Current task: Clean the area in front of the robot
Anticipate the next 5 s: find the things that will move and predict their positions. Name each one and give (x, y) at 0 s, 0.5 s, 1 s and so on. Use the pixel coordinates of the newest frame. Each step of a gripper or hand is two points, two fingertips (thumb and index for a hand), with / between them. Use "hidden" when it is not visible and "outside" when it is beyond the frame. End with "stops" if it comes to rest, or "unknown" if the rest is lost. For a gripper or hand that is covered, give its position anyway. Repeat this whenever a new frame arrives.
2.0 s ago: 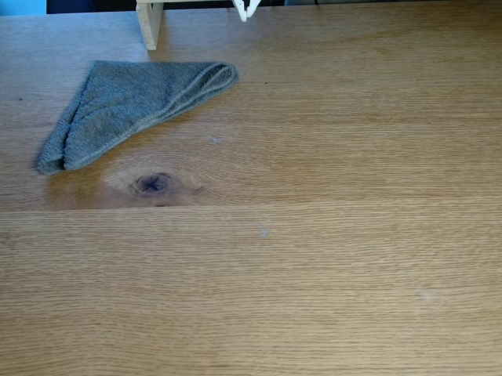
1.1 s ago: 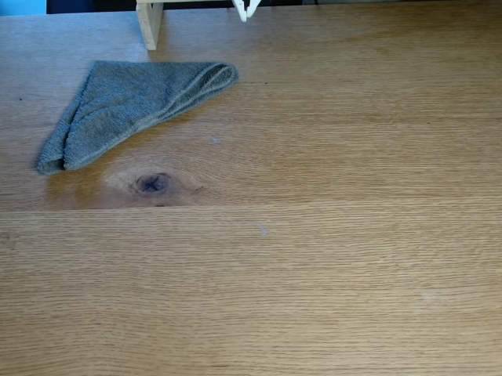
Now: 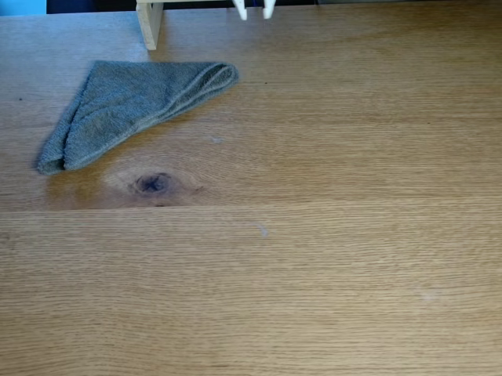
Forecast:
grey folded cloth: (123, 105) (123, 105) (123, 105) (123, 105) (123, 105) (123, 105) (109, 104) (96, 105) (104, 113) (137, 126) (162, 135)
white robot gripper: (244, 20)/(267, 18) (242, 38)/(286, 33) (216, 36)/(289, 26) (151, 49)/(225, 49) (141, 70)/(208, 76) (136, 91)/(198, 102) (134, 95)/(169, 105) (128, 94)/(144, 103) (120, 77)/(131, 85) (133, 69)/(145, 76) (173, 94)/(184, 97)
human hand: outside outside outside outside outside (454, 34)/(450, 67) (451, 41)/(448, 66) (456, 38)/(451, 56) (466, 27)/(458, 42) outside outside

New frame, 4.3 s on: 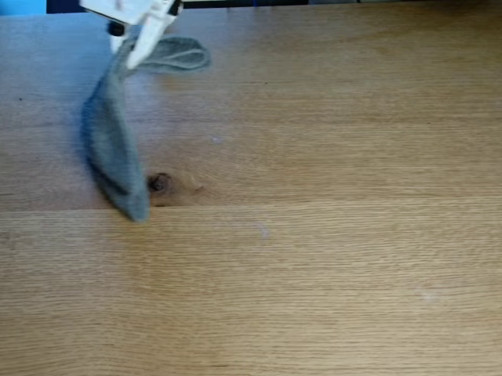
grey folded cloth: (127, 122) (152, 131) (177, 140) (194, 151) (177, 169) (188, 144) (200, 123) (193, 126) (199, 132) (222, 151) (235, 185)
white robot gripper: (117, 60)/(129, 68) (157, 84)/(169, 89) (196, 108)/(208, 109) (225, 131)/(236, 129) (207, 147)/(219, 145) (217, 129)/(229, 127) (230, 112)/(241, 111) (216, 122)/(229, 122) (198, 106)/(214, 109) (200, 85)/(221, 89) (223, 126)/(244, 129)

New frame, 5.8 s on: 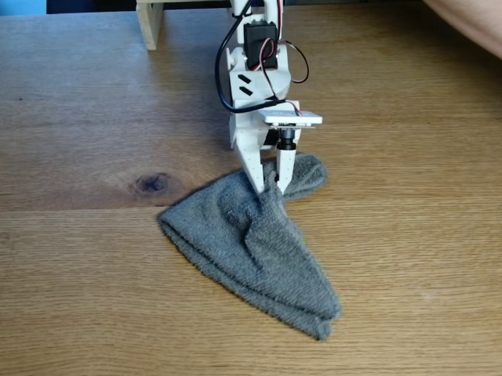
grey folded cloth: (256, 240) (261, 265) (224, 272) (204, 265) (297, 255) (248, 262) (198, 257) (236, 235) (122, 168) (97, 107) (128, 97)
white robot gripper: (260, 193)/(281, 193) (273, 225)/(293, 223) (245, 235)/(264, 233) (229, 226)/(247, 225) (317, 213)/(333, 203) (264, 222)/(281, 214) (223, 218)/(242, 215) (247, 183)/(265, 180) (104, 114)/(120, 122) (76, 50)/(90, 65) (115, 47)/(128, 59)

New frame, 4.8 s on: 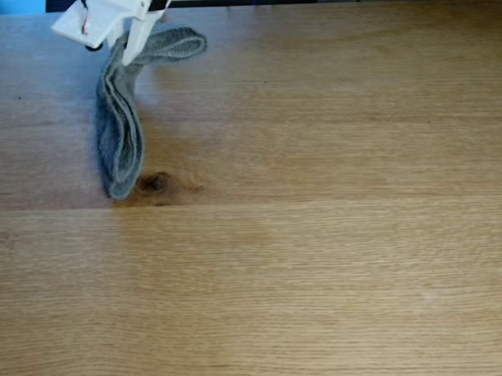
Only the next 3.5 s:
grey folded cloth: (132, 100) (123, 92) (146, 97) (158, 100) stops
white robot gripper: (112, 52)/(125, 64) (119, 39)/(131, 52) (129, 45)/(175, 57) (176, 56)/(209, 62) (237, 58)/(242, 54) (235, 26)/(241, 22) (242, 23)/(247, 20) (250, 21)/(254, 17)

